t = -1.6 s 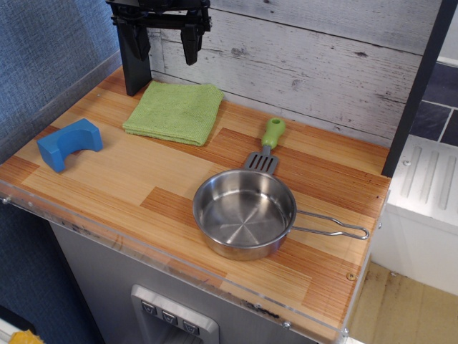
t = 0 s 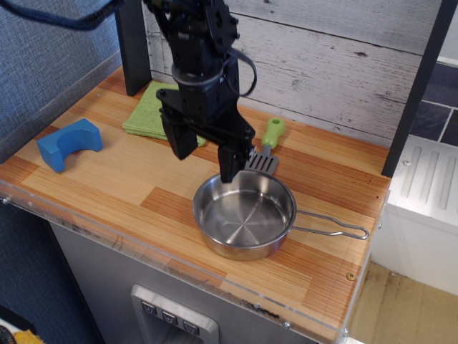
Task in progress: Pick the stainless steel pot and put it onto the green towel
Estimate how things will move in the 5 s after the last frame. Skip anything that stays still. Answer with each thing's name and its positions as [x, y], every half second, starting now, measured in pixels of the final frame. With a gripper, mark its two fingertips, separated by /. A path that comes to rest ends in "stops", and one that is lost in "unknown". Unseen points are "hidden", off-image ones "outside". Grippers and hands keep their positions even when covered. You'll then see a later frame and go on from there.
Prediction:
stainless steel pot: [245, 215] [245, 215] [246, 215] [252, 221] [245, 201] [232, 164] [212, 111] [191, 86] [181, 86] [180, 105] [177, 110]
black robot gripper: [182, 158]/[227, 181] [179, 182]/[220, 209] [189, 198]/[215, 217] [200, 205]/[214, 216] [194, 183]/[205, 194] [181, 148]/[192, 158] [164, 96]/[175, 105] [152, 71]/[162, 79] [147, 73]/[156, 80] [147, 92]/[156, 99] [145, 98]/[153, 105]

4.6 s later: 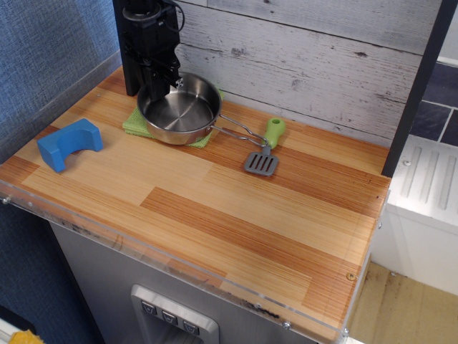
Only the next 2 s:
black robot gripper: [147, 96]/[156, 102] [143, 97]/[155, 104] [137, 90]/[163, 101] [137, 52]/[172, 69] [140, 12]/[177, 33]

